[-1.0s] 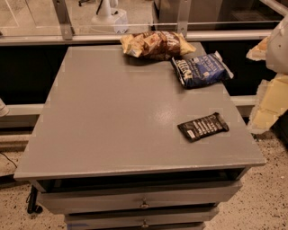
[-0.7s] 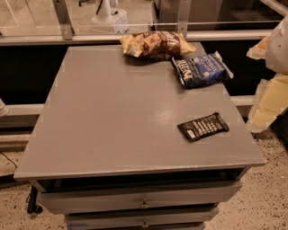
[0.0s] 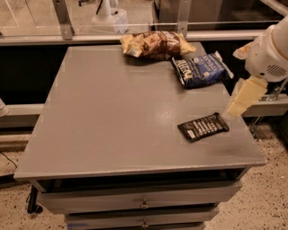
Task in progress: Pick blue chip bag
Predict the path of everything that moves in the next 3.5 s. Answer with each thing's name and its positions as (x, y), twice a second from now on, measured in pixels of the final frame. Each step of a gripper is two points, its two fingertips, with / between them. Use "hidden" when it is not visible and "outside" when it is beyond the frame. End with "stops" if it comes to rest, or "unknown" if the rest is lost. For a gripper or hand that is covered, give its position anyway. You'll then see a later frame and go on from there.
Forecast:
blue chip bag: (202, 70) (202, 70) (202, 70) (202, 70) (200, 70) (201, 67) (199, 64) (202, 54)
robot gripper: (227, 117)/(234, 54) (213, 103)/(228, 54) (204, 93)/(222, 54) (200, 89)/(215, 55) (196, 86)/(209, 58) (199, 79)/(206, 61) (204, 70)/(207, 61) (208, 60)/(211, 51)

